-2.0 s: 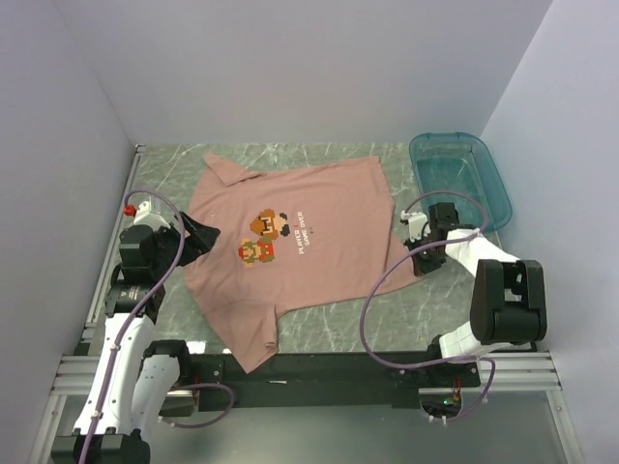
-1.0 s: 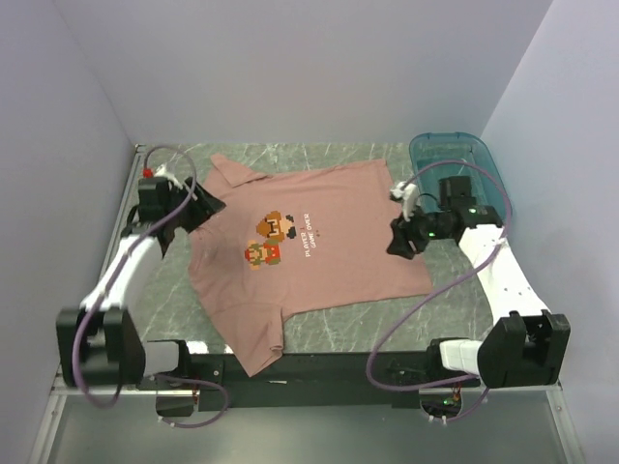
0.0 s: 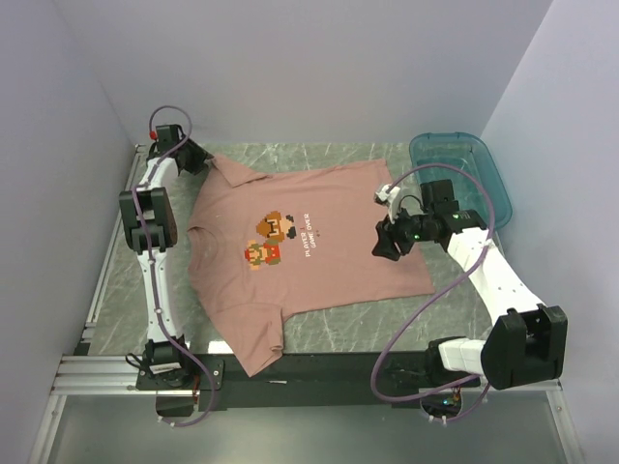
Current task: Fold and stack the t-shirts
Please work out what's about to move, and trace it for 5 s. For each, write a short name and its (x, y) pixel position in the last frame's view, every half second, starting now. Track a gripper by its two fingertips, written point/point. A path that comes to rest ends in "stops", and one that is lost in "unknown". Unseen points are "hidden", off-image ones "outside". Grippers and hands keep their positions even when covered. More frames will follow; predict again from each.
robot's left gripper: (208, 165)/(213, 157) (210, 160)/(213, 154) (215, 157)/(215, 157) (211, 153)/(211, 153) (208, 168)/(208, 168) (197, 177)/(197, 177) (212, 221)/(212, 221) (203, 241)/(210, 229) (204, 240)/(210, 232) (210, 239)/(216, 232) (214, 242)/(220, 236)
robot's right gripper: (373, 252)/(379, 241) (377, 250)/(385, 240) (381, 248)/(389, 238) (382, 247)/(390, 238) (382, 232)/(389, 225) (358, 218)/(364, 215) (333, 226)/(337, 221) (334, 236)/(339, 231) stops

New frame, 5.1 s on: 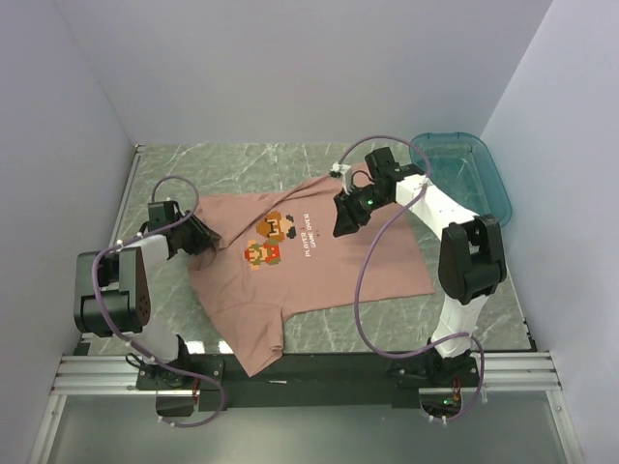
robot's left gripper: (214, 242)/(219, 236) (214, 240)/(217, 236) (216, 238)/(216, 238) (213, 219)/(213, 219) (207, 194)/(207, 194) (209, 189)/(209, 189) (209, 193)/(209, 193) (205, 193)/(205, 193) (200, 199)/(200, 199) (199, 205)/(199, 205) (199, 205)/(199, 205)
robot's right gripper: (334, 235)/(338, 229) (335, 233)/(339, 228) (340, 230)/(344, 224) (359, 208)/(366, 203) (362, 164)/(371, 163) (377, 151)/(388, 153) (377, 179)/(389, 177) (378, 189)/(388, 187) (384, 197)/(384, 197) (381, 198)/(390, 195) (376, 182)/(387, 180)

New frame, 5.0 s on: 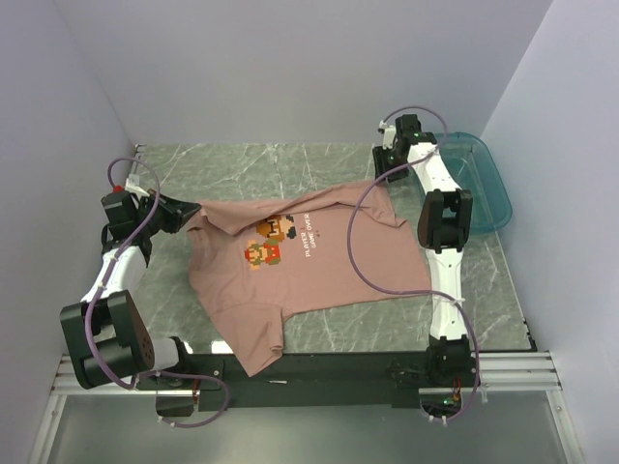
pink printed t-shirt: (299, 260) (299, 260) (299, 260) (306, 239) (318, 209) (317, 201) (307, 270) (312, 229) (313, 226) (311, 234) (310, 237)
robot's left gripper: (199, 205)/(199, 205) (200, 207)/(200, 207) (199, 205)/(199, 205) (186, 167)/(186, 167) (159, 119)/(159, 119) (127, 90)/(127, 90) (179, 174)/(179, 174) (173, 151)/(173, 151) (180, 162)/(180, 162) (201, 183)/(201, 183) (202, 199)/(209, 185)
robot's right gripper: (376, 184)/(387, 182) (374, 184)/(382, 182) (378, 183)/(378, 183) (393, 128)/(393, 128) (432, 98)/(432, 98) (525, 84)/(525, 84) (407, 185)/(407, 185) (410, 160)/(410, 160) (404, 164)/(404, 164) (387, 179)/(387, 179) (383, 191)/(383, 191)

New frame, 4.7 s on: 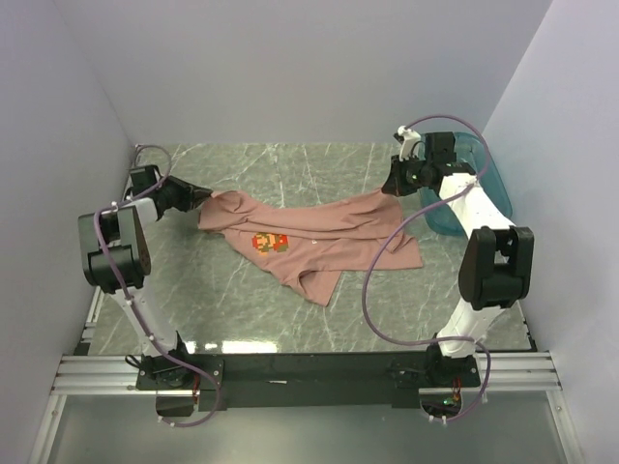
pink printed t-shirt: (311, 238) (309, 237) (309, 237) (309, 237) (310, 237) (306, 212) (300, 176) (290, 235) (289, 263) (295, 250) (295, 243)
robot's left gripper: (210, 193)/(211, 191) (184, 191)/(197, 182) (192, 190)/(203, 188) (201, 194)/(209, 192) (208, 194)/(208, 194) (175, 136)/(175, 136) (58, 69)/(58, 69) (46, 63)/(46, 63) (187, 128)/(187, 128) (207, 142)/(207, 142) (202, 139)/(202, 139)
robot's right gripper: (383, 190)/(383, 190) (382, 192)/(382, 192) (381, 192)/(381, 192) (380, 192)/(380, 192) (381, 192)/(381, 192) (416, 142)/(416, 142) (565, 89)/(565, 89) (513, 99)/(513, 99) (403, 151)/(403, 151) (387, 159)/(387, 159) (386, 154)/(386, 154)

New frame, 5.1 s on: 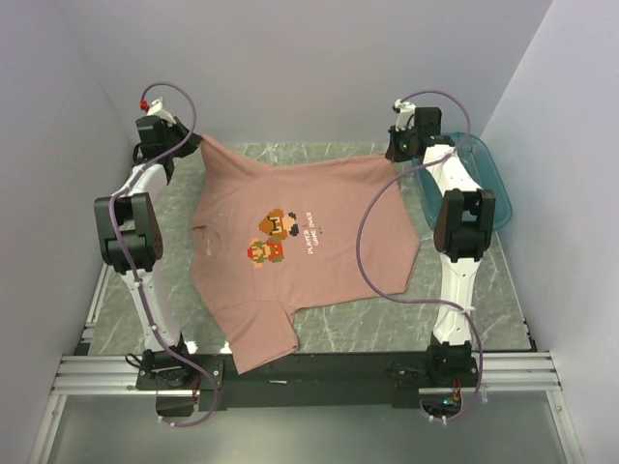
pink printed t-shirt: (295, 243) (295, 245) (295, 246) (296, 247) (297, 247) (297, 249) (296, 252) (296, 254) (295, 257) stops
robot's left gripper: (202, 138)/(202, 138) (205, 152)/(205, 152) (196, 165)/(196, 165) (196, 174)/(196, 174) (196, 181)/(196, 181) (198, 187)/(198, 187) (202, 188)/(202, 188) (207, 196)/(207, 196) (210, 202)/(210, 202) (211, 207)/(211, 207) (214, 215)/(214, 215)
robot's right gripper: (386, 156)/(386, 156) (389, 161)/(389, 161) (393, 164)/(393, 164) (394, 161)/(394, 161) (395, 153)/(395, 153) (394, 156)/(394, 156) (393, 167)/(393, 167) (393, 167)/(393, 167) (394, 171)/(394, 171) (398, 179)/(407, 176) (391, 187)/(399, 184)

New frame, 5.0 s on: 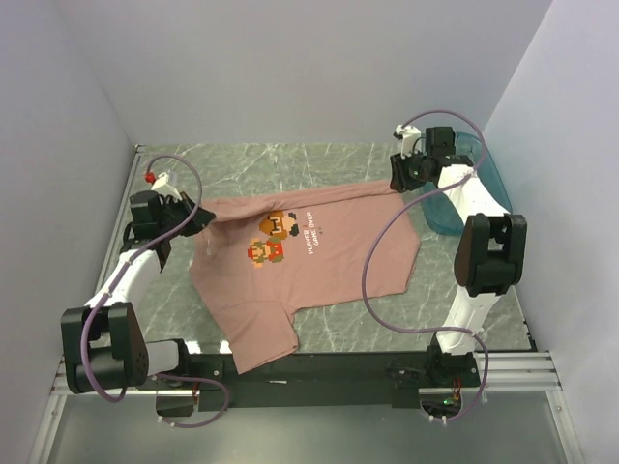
robot's left gripper: (214, 215)/(214, 215) (206, 234)/(226, 226) (226, 220)/(237, 216) (231, 228)/(244, 225) (237, 232)/(243, 231) (245, 231)/(245, 231) (258, 257)/(271, 260) (218, 223)/(246, 224) (208, 225)/(211, 225) stops
robot's right gripper: (391, 187)/(399, 184) (387, 204)/(394, 201) (383, 220)/(390, 217) (385, 223)/(391, 220) (388, 222)/(395, 219) (389, 221)/(395, 219) (389, 222)/(395, 219) (392, 215)/(399, 212) (386, 182)/(393, 179) (391, 179)/(399, 177) (391, 182)/(399, 180)

